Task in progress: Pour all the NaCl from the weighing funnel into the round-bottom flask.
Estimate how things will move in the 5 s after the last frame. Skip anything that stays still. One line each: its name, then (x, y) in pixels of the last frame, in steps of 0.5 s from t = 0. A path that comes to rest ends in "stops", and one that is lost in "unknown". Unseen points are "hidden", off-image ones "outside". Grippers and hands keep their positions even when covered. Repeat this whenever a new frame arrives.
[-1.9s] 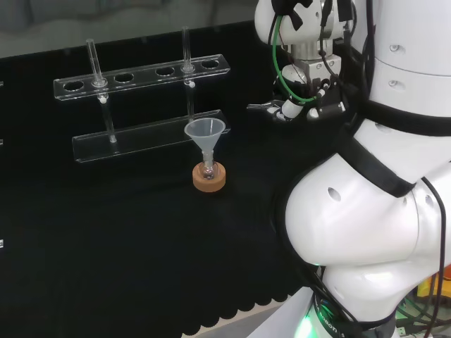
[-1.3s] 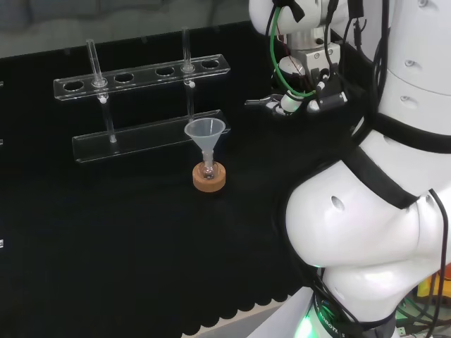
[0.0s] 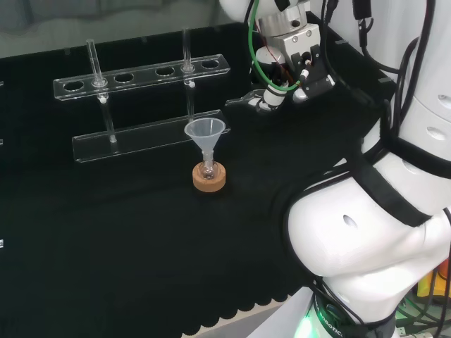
clear glass weighing funnel: (249, 101) (245, 103) (241, 106) (242, 108) (241, 109) (239, 110) (236, 110) (235, 109) stops
white salt powder: (254, 102) (249, 105) (245, 108) (246, 110) (245, 111) (243, 111) (240, 111) (237, 111) (236, 111) (235, 111) (233, 111)
robot's hand: (263, 105) (258, 108) (255, 109) (256, 111) (255, 111) (252, 110) (250, 110) (248, 108) (247, 107) (247, 107) (244, 106)

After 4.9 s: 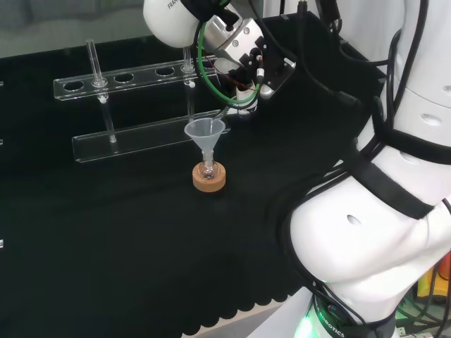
white salt powder: (233, 111) (233, 111) (234, 112) (232, 112) (230, 114) (217, 151) (209, 175) stops

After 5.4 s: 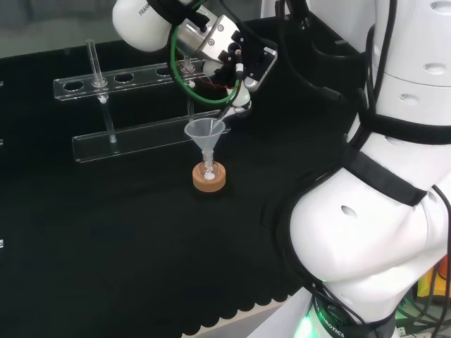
robot's hand: (243, 104) (242, 103) (241, 103) (240, 103) (239, 102) (237, 101) stops

